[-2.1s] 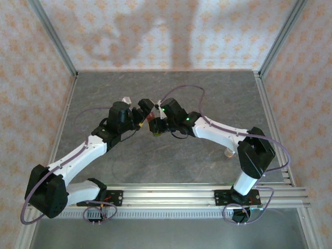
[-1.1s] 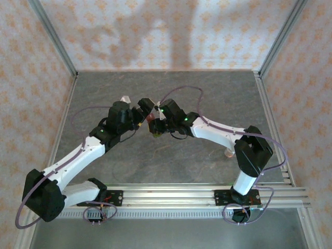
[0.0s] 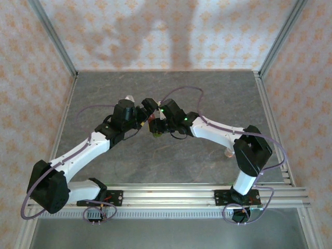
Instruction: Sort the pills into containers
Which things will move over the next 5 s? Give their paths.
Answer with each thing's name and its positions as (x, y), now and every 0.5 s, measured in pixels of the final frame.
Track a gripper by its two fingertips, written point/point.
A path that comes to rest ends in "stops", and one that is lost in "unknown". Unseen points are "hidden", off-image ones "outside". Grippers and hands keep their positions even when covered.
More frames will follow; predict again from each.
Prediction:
red and green pill organizer: (154, 126) (155, 124) (155, 121) (157, 127) (161, 135) (163, 137) (166, 140) (166, 141) (166, 141) (166, 141) (165, 136)
robot's left gripper: (146, 116)/(156, 104) (148, 115)/(158, 102) (150, 113)/(158, 99) (148, 111)/(157, 97) (135, 113)/(146, 101) (131, 120)/(143, 109) (133, 120)/(144, 109) (134, 121)/(146, 111) (137, 124)/(149, 114) (137, 124)/(149, 114) (140, 123)/(151, 112)
robot's right gripper: (151, 128)/(156, 127) (152, 126)/(157, 125) (151, 123)/(157, 122) (151, 122)/(156, 122) (161, 139)/(166, 137) (164, 144)/(168, 140) (165, 145)/(175, 139) (167, 137)/(178, 133) (162, 143)/(172, 138) (162, 143)/(169, 140) (162, 140)/(167, 138)

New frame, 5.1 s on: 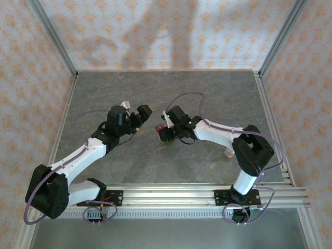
red and green pill organizer: (164, 135) (161, 130) (160, 130) (159, 129) (160, 129) (159, 130) (159, 129) (163, 137) (167, 141) (172, 141) (175, 139)
robot's left gripper: (142, 121)/(151, 110) (149, 121)/(157, 110) (151, 122)/(159, 111) (151, 122)/(159, 111) (152, 120)/(160, 109) (153, 120)/(161, 109) (155, 119)/(163, 107) (132, 112)/(140, 99) (126, 117)/(136, 105) (126, 118)/(137, 106) (129, 116)/(142, 106)
robot's right gripper: (162, 136)/(166, 135) (158, 131)/(163, 130) (157, 130)/(161, 129) (156, 129)/(161, 129) (156, 129)/(161, 129) (156, 131)/(161, 130) (155, 131)/(160, 130) (160, 138)/(165, 137) (165, 144)/(172, 141) (174, 147)/(186, 142) (183, 130)/(195, 128)

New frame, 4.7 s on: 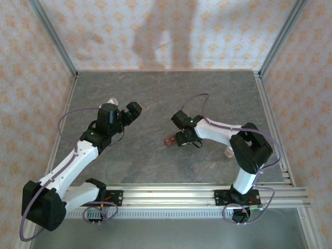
robot's left gripper: (128, 118)/(139, 107) (129, 117)/(144, 110) (129, 121)/(144, 114) (129, 121)/(144, 114) (130, 121)/(146, 115) (136, 125)/(153, 126) (145, 132)/(162, 139) (157, 135)/(170, 147) (158, 135)/(171, 148) (156, 132)/(169, 144) (149, 126)/(164, 137)
robot's right gripper: (182, 141)/(194, 138) (181, 128)/(193, 127) (187, 139)/(199, 139) (181, 144)/(192, 144) (170, 137)/(181, 138) (176, 130)/(188, 131) (176, 134)/(188, 135) stops

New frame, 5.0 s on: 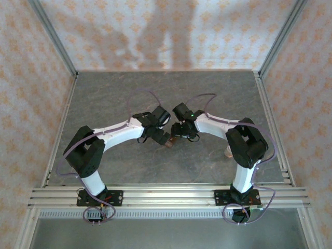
red and green pill organizer: (173, 138) (173, 138) (173, 138) (171, 138) (168, 138) (165, 136) (168, 134) stops
robot's left gripper: (149, 126)/(164, 137) (148, 127)/(162, 137) (149, 120)/(164, 130) (136, 107)/(154, 112) (125, 112)/(144, 113) (125, 113)/(144, 114) (125, 115)/(144, 115) (128, 118)/(146, 117) (131, 119)/(148, 118) stops
robot's right gripper: (175, 134)/(186, 135) (175, 134)/(186, 135) (174, 131)/(186, 132) (167, 142)/(179, 143) (159, 143)/(171, 145) (155, 140)/(167, 141) (162, 134)/(174, 136) (221, 130)/(238, 139) (226, 144)/(242, 153) (225, 144)/(234, 149) (224, 146)/(233, 150)

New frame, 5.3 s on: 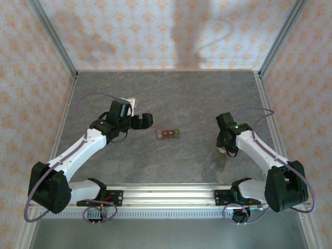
white pill bottle: (225, 146) (202, 132) (180, 119) (157, 105) (156, 108) (156, 109) (156, 110) (156, 110) (156, 110) (155, 108) (155, 104)
robot's left gripper: (134, 119)/(151, 118) (142, 117)/(157, 119) (148, 107)/(161, 117) (149, 105)/(161, 117) (151, 105)/(160, 115) (152, 106)/(160, 114) (152, 108)/(160, 116) (152, 108)/(160, 116) (154, 110)/(159, 115) (153, 109)/(159, 114) (154, 105)/(159, 109)
robot's right gripper: (223, 144)/(230, 147) (197, 106)/(204, 108) (163, 92)/(169, 93) (156, 102)/(161, 103) (152, 107)/(158, 108) (152, 110)/(158, 111) (152, 110)/(158, 111) (153, 110)/(158, 111) (153, 111)/(159, 112) (154, 106)/(164, 108) (177, 101)/(187, 108)

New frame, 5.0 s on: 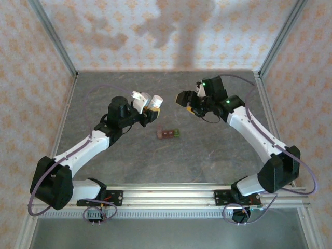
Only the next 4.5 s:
robot's right gripper: (177, 101)/(187, 108) (164, 93)/(175, 101) (158, 97)/(166, 103) (157, 99)/(162, 100) (165, 95)/(174, 100) (158, 91)/(167, 97) (156, 98)/(162, 100) (159, 98)/(168, 99) (165, 95)/(175, 101) (155, 96)/(162, 100)

